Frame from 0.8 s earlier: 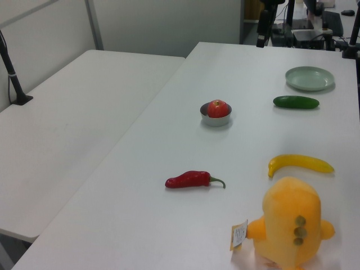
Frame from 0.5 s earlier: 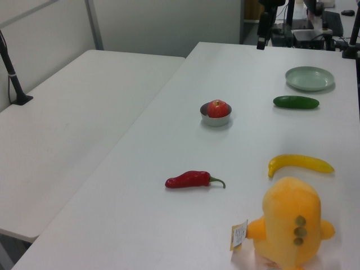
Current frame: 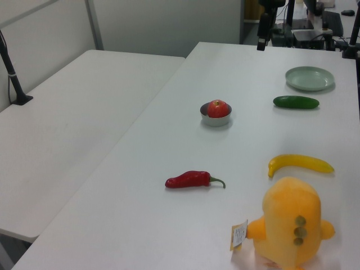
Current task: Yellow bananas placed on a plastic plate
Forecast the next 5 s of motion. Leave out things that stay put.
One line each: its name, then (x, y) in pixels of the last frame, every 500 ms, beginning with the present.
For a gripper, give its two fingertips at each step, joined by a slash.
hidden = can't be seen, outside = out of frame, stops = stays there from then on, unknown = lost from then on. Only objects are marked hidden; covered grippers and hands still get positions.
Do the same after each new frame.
yellow banana: (300, 163) (300, 163) (300, 163) (300, 163) (300, 163) (300, 163) (300, 163) (300, 163) (301, 164) (299, 160) (292, 138)
gripper: (266, 41)/(260, 50) (266, 47)/(261, 56) (276, 84)/(278, 97) (292, 114)/(297, 129) (297, 142)/(302, 159) (295, 145)/(299, 162) (297, 150)/(299, 165) (297, 154)/(299, 167) (298, 159)/(299, 164) (297, 158)/(298, 163) (290, 134)/(290, 139)

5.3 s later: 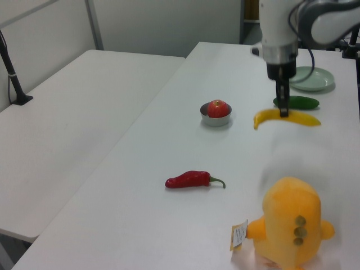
yellow banana: (286, 116) (285, 75) (293, 51) (306, 44) (308, 55) (312, 66) (312, 70) (310, 75) stops
gripper: (284, 112)/(284, 117) (283, 68)/(282, 71) (294, 47)/(293, 49) (306, 40)/(305, 42) (309, 53)/(308, 56) (311, 63)/(311, 66) (312, 66)/(311, 69) (313, 63)/(312, 71) (307, 50)/(306, 61) (302, 16)/(293, 23) (288, 9)/(274, 13)

